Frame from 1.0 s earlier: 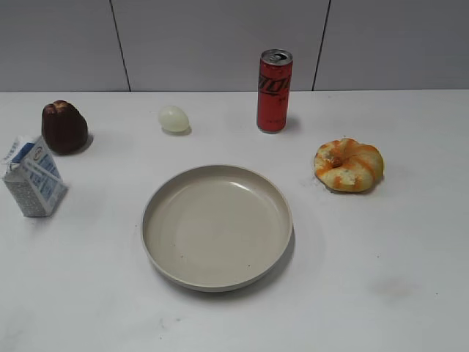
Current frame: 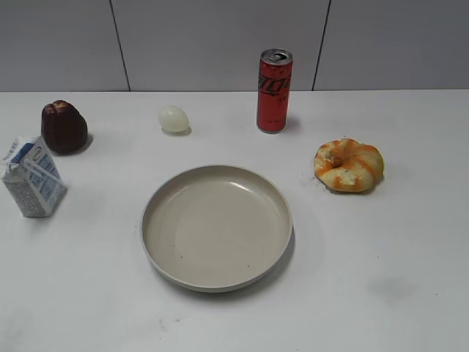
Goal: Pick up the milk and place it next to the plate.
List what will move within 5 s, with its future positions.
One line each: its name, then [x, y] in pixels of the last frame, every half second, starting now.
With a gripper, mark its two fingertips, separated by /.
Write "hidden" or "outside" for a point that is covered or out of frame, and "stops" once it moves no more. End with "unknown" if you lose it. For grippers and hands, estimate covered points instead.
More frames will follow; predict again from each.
blue and white milk carton: [34, 178] [34, 178] [34, 178] [34, 178] [34, 178] [59, 190] [85, 203] [110, 215] stops
robot's left gripper: outside outside outside [2, 146]/[47, 152] [24, 171]/[49, 173] [46, 146]/[68, 146] [84, 190]/[106, 190] [104, 208]/[124, 208] [90, 196]/[129, 194] outside outside

